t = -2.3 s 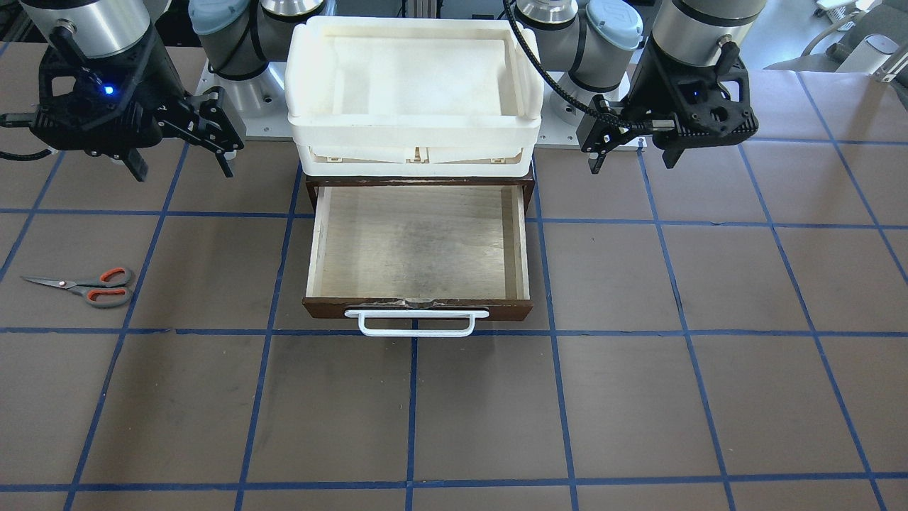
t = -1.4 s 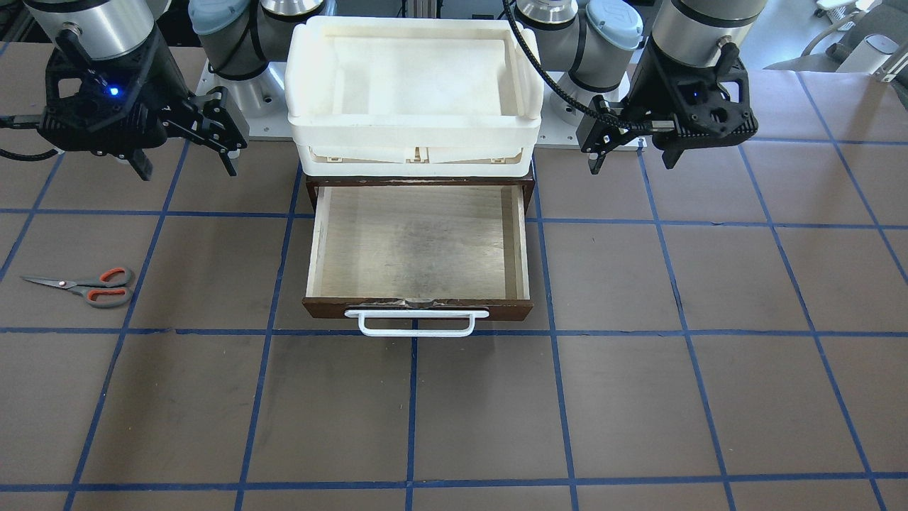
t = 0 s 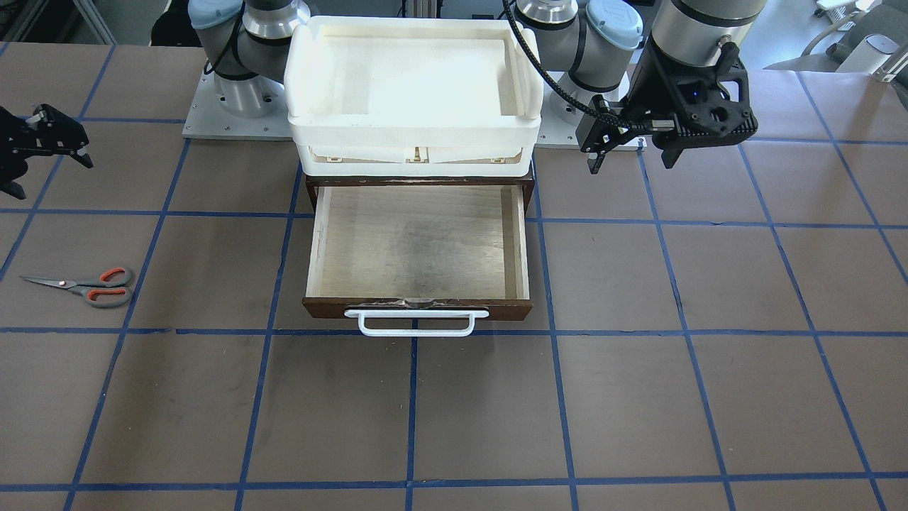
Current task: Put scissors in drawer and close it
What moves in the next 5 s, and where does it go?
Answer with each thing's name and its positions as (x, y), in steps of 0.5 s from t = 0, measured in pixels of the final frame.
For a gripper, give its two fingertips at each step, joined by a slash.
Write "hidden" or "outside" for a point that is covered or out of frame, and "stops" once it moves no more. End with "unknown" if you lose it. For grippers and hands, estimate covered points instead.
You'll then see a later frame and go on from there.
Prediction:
left gripper: (21, 197)/(89, 166) (41, 201)/(91, 173) (28, 237)/(76, 200) (21, 270)/(66, 226) (40, 286)/(77, 238) (57, 293)/(88, 247) (59, 295)/(88, 254) (63, 295)/(88, 257) (66, 295)/(89, 259) (67, 294)/(87, 262) (65, 289)/(78, 268)

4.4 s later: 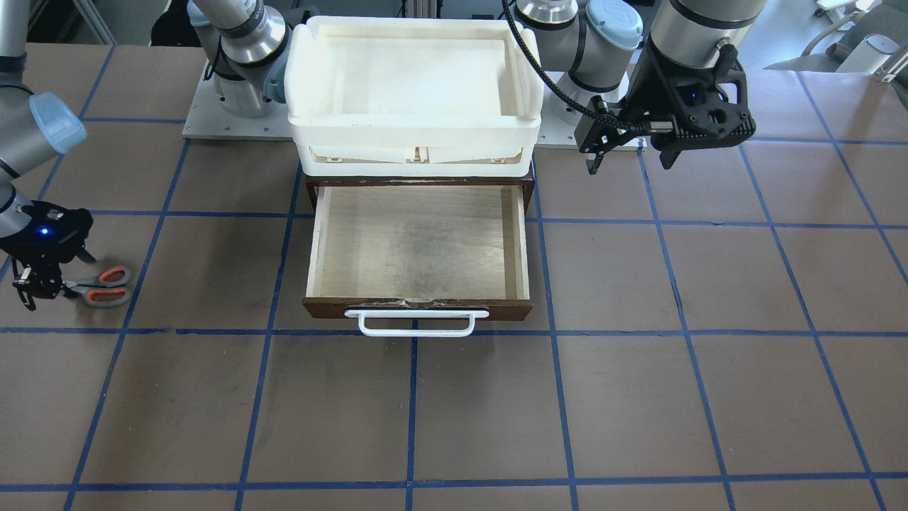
grey and orange scissors: (88, 287) (84, 284) (78, 280) (62, 269) (46, 257) (101, 251) (202, 248) (303, 245) (373, 245) (413, 245) (423, 242)
left gripper: (68, 295)/(89, 261) (65, 290)/(80, 267) (61, 284)/(69, 272) (43, 273)/(51, 261) (24, 261)/(32, 250) (77, 258)/(84, 245) (176, 260)/(182, 245) (275, 262)/(280, 244) (349, 263)/(353, 245) (396, 263)/(398, 245) (407, 260)/(409, 242)

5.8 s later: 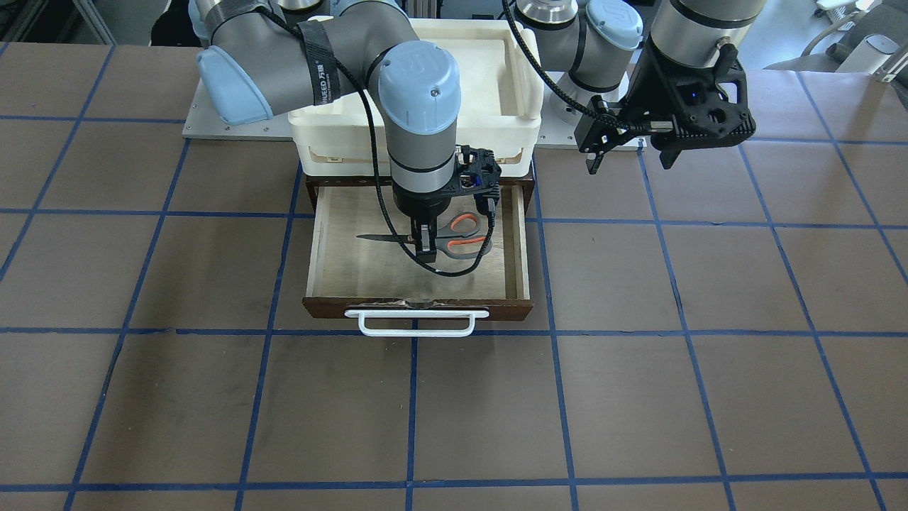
grey and orange scissors: (438, 237) (437, 247) (436, 257) stops
left gripper: (426, 255)/(426, 237) (424, 255)/(425, 238) (419, 253)/(422, 237) (367, 243)/(389, 216) (316, 233)/(356, 196) (264, 220)/(323, 174) (211, 163)/(295, 145) (201, 155)/(286, 143) (194, 151)/(279, 145) (190, 151)/(274, 148) (184, 152)/(267, 151)

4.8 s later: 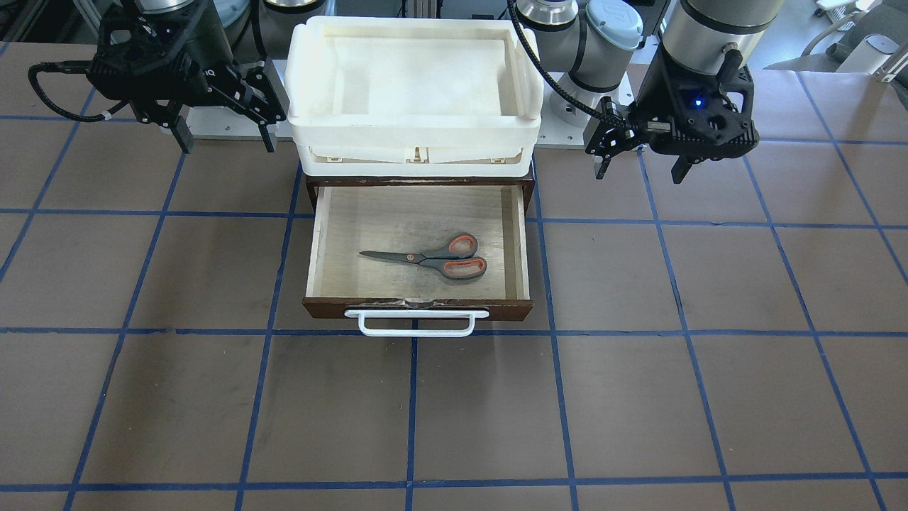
right gripper: (599, 177)/(677, 182) (599, 179)/(675, 183) (597, 183)/(674, 185) (596, 187)/(672, 188) (594, 193)/(670, 193) (564, 263)/(641, 262) (528, 331)/(605, 331) (478, 376)/(556, 376) (450, 387)/(529, 387) (437, 373)/(516, 375) (430, 360)/(509, 363)

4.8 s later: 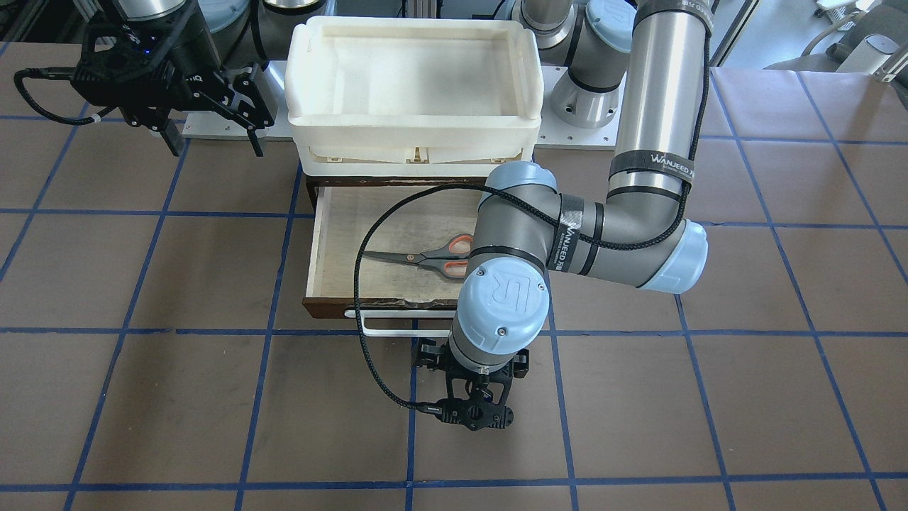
grey and orange scissors: (436, 258) (436, 253) (436, 247) (436, 243) (436, 242) (436, 234) (437, 226) (437, 219) (437, 214) stops
wooden drawer with white handle: (417, 254) (418, 249) (418, 245) (418, 242) (418, 240) (420, 232) (422, 224) (422, 216) (422, 211) stops
right gripper: (430, 365)/(508, 368) (431, 352)/(510, 356) (432, 340)/(512, 344) (434, 327)/(514, 331) (437, 314)/(516, 319) (440, 301)/(518, 306) (443, 287)/(521, 292) (445, 278)/(522, 283) (445, 275)/(522, 280) (443, 277)/(519, 281) (436, 284)/(513, 288)

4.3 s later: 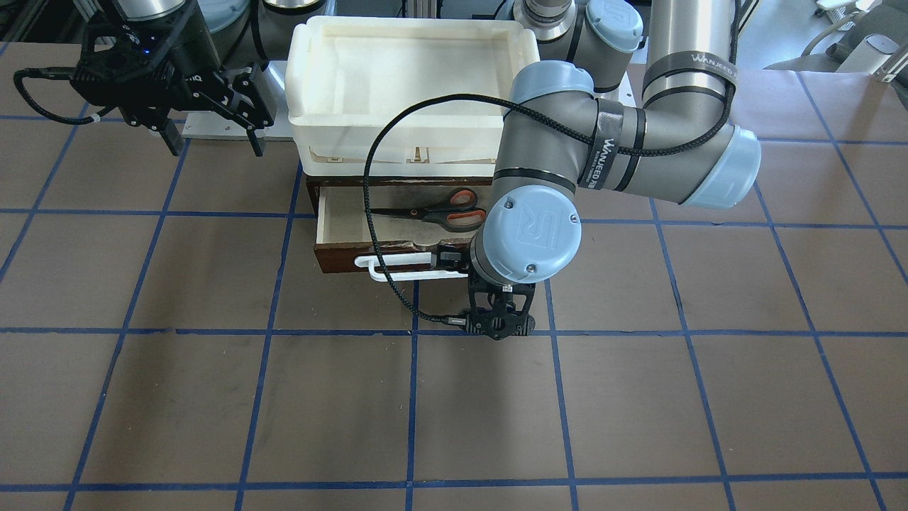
grey and orange scissors: (437, 212) (437, 212) (437, 212) (437, 212) (436, 205) (436, 199) (436, 194) (436, 192) hidden hidden hidden
wooden drawer with white handle: (421, 209) (421, 209) (421, 209) (421, 209) (421, 201) (421, 194) (421, 190) (421, 184) (421, 176) (420, 168) (420, 166)
right gripper: (445, 274)/(522, 278) (439, 281)/(516, 285) (433, 288)/(510, 291) (427, 295)/(504, 298) (429, 283)/(505, 285) (430, 272)/(506, 275) (429, 267)/(505, 270) (428, 260)/(503, 263) (428, 249)/(502, 252) (428, 239)/(501, 242) (431, 238)/(504, 241)

